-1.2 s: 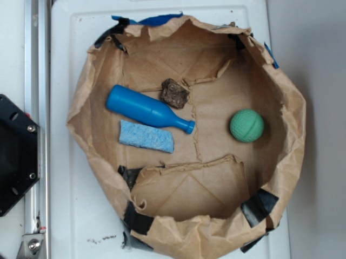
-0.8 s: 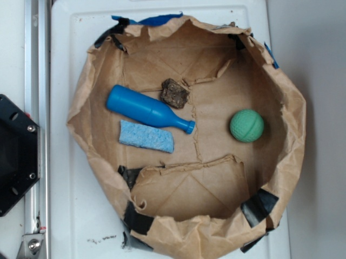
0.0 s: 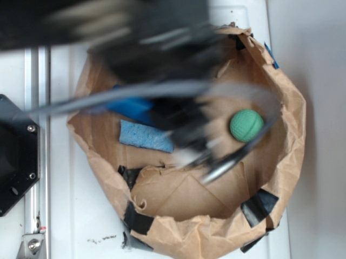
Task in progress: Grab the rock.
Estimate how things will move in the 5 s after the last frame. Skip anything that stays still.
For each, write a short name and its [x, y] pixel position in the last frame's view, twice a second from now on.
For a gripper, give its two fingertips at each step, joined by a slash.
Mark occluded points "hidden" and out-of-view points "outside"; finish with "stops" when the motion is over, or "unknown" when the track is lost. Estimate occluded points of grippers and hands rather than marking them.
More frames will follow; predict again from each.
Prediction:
light blue sponge: [146, 137] [146, 137] [146, 137] [146, 137] [146, 137] [146, 137] [146, 137] [146, 137] [146, 137] [146, 137] [143, 142]
robot's right gripper: [144, 73]/[185, 131] [164, 60]/[213, 110] [164, 63]/[209, 110] [156, 81]/[194, 117] [158, 79]/[194, 113] [166, 62]/[206, 91] [167, 67]/[203, 96] [163, 75]/[197, 105] [165, 79]/[195, 106] [167, 82]/[194, 107] [170, 80]/[194, 113]

